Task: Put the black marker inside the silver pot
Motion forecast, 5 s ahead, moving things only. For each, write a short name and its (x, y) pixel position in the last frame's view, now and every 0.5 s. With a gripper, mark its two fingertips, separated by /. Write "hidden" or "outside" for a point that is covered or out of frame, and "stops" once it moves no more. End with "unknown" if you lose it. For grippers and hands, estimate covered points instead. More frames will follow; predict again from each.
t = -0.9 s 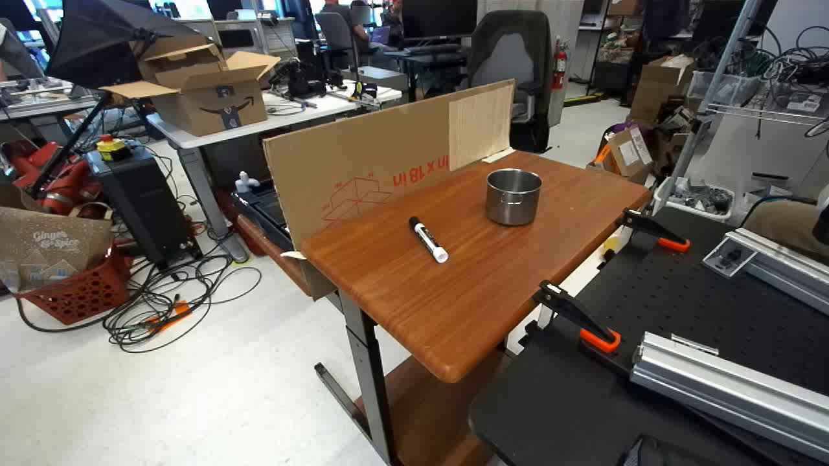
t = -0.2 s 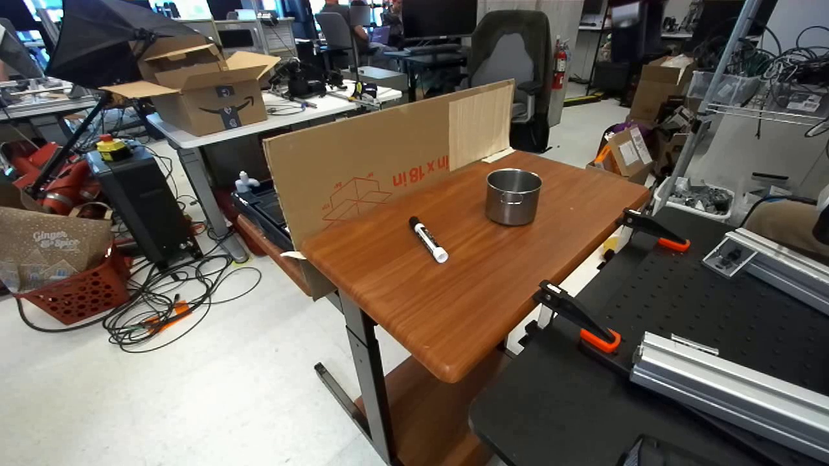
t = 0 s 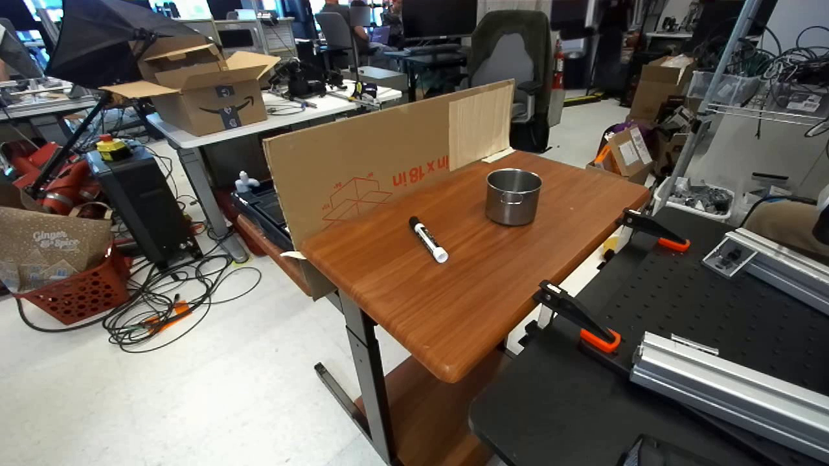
black and white marker: (429, 239) (429, 239) (429, 239) (429, 239) (429, 239) (429, 239) (429, 239) (431, 233) (438, 205) (452, 175) (475, 148)
gripper: (608, 74)/(580, 86) (532, 128)/(490, 136) (491, 164)/(445, 172) (473, 200)/(427, 210) (455, 216)/(407, 227) (448, 214)/(400, 224) (441, 228)/(409, 236) (428, 230)/(418, 232) (429, 208)/(419, 210) (447, 161)/(437, 163) (472, 120)/(462, 121)

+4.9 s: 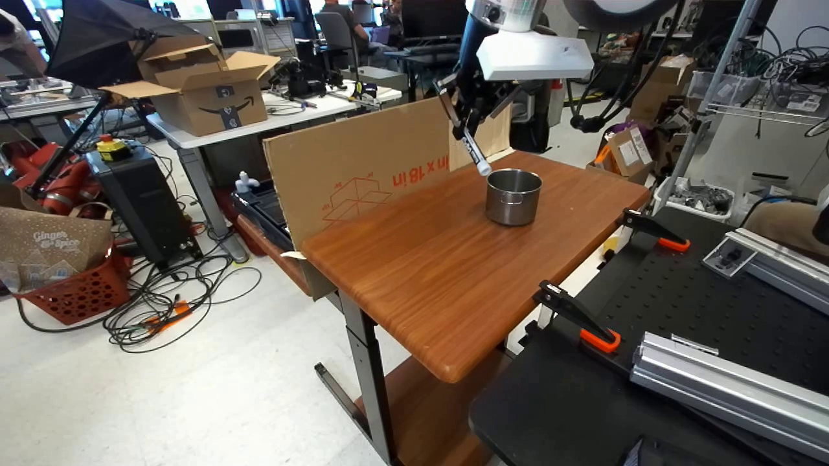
black and white marker: (473, 149) (482, 146) (491, 143) (506, 154) (510, 161) (513, 167) (513, 180) stops
gripper: (467, 135)/(457, 136) (480, 98)/(470, 99) (482, 115)/(472, 116) (501, 135)/(492, 137) (509, 143)/(499, 145) (510, 150)/(500, 152) (514, 160)/(502, 163) (526, 154)/(488, 163) (529, 151)/(483, 162) (532, 138)/(484, 147) (554, 157)/(503, 167)

